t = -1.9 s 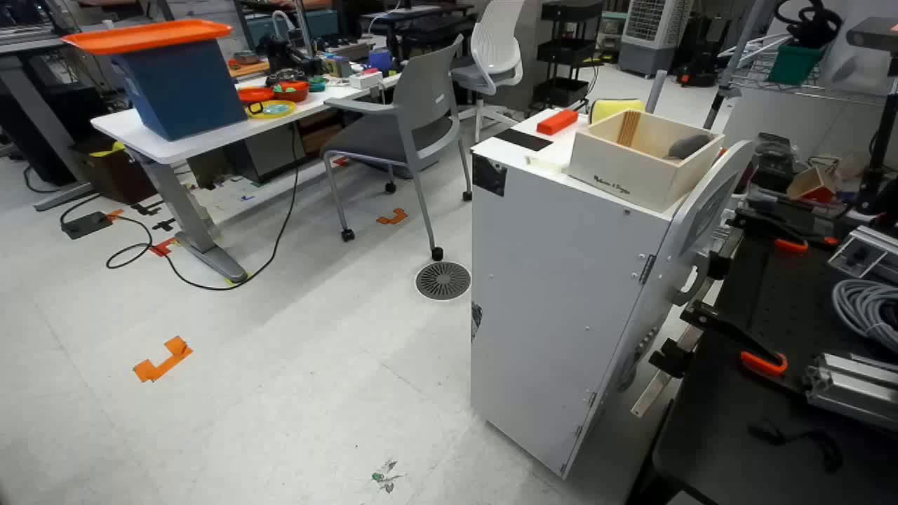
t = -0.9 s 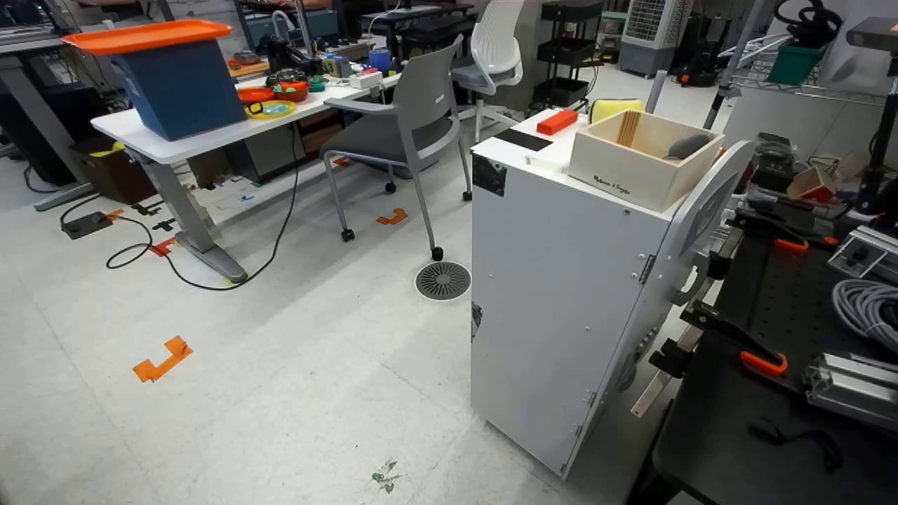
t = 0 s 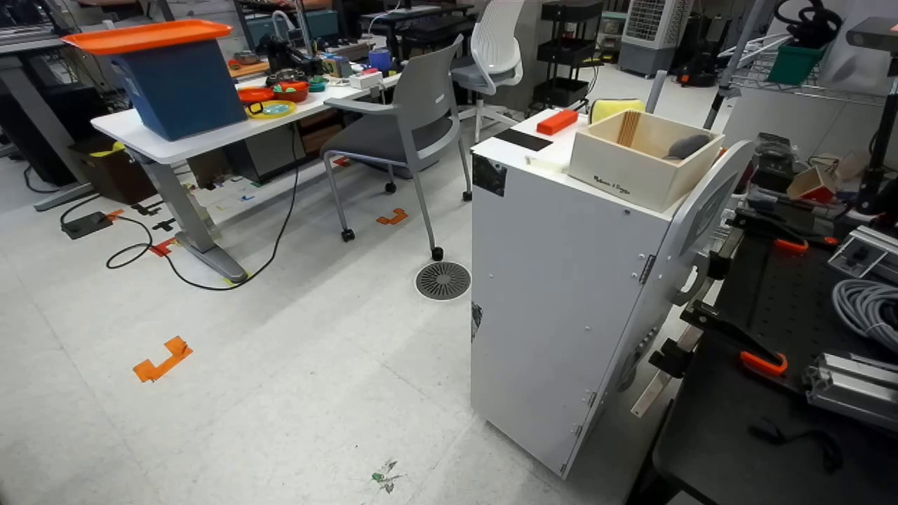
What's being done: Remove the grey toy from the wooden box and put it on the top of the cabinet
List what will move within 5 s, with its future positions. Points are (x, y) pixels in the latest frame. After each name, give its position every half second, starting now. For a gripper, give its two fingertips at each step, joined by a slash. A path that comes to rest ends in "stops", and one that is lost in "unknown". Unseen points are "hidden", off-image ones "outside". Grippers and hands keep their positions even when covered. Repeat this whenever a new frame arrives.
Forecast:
gripper: outside (862, 6)/(841, 15) (767, 29)/(732, 40) (719, 52)/(680, 63) (701, 73)/(663, 85) (689, 99)/(651, 112) (692, 124)/(655, 137) (698, 136)/(663, 150) (700, 135)/(664, 148) (694, 142)/(670, 151) (684, 148)/(680, 149)

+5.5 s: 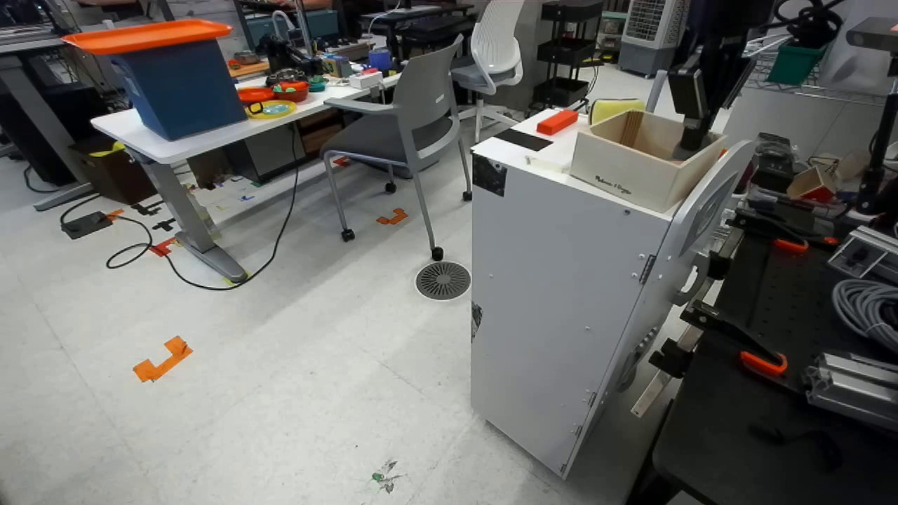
grey plush toy: (695, 150) (700, 128) (705, 97) (712, 60) (725, 56) (730, 112) (732, 140) stops
gripper: (692, 146)/(691, 147) (708, 122)/(706, 122) (711, 84)/(709, 85) (725, 39)/(723, 39) (743, 37)/(740, 37) (744, 56)/(723, 59) (759, 44)/(705, 53) (754, 43)/(697, 53) (750, 43)/(695, 54) (755, 40)/(700, 51) (775, 31)/(721, 42)

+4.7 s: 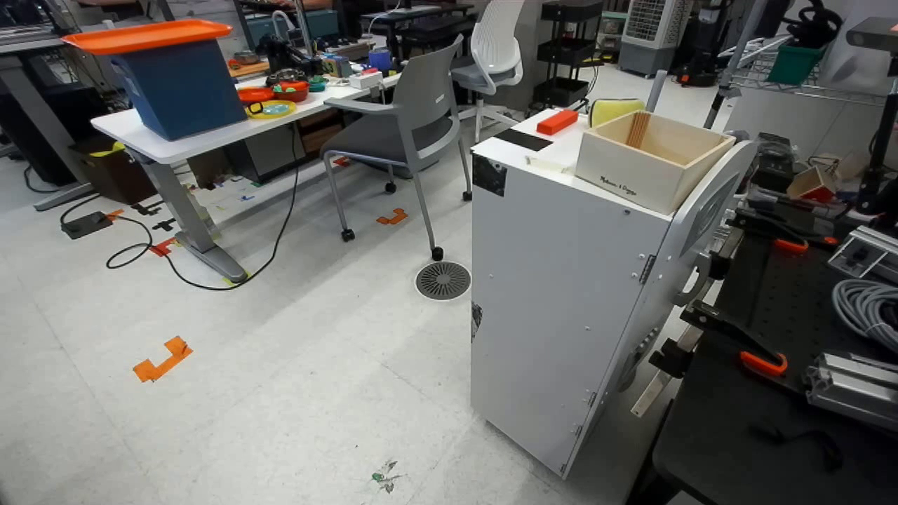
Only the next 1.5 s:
gripper: (761, 37)/(706, 48) (776, 33)/(726, 42) stops

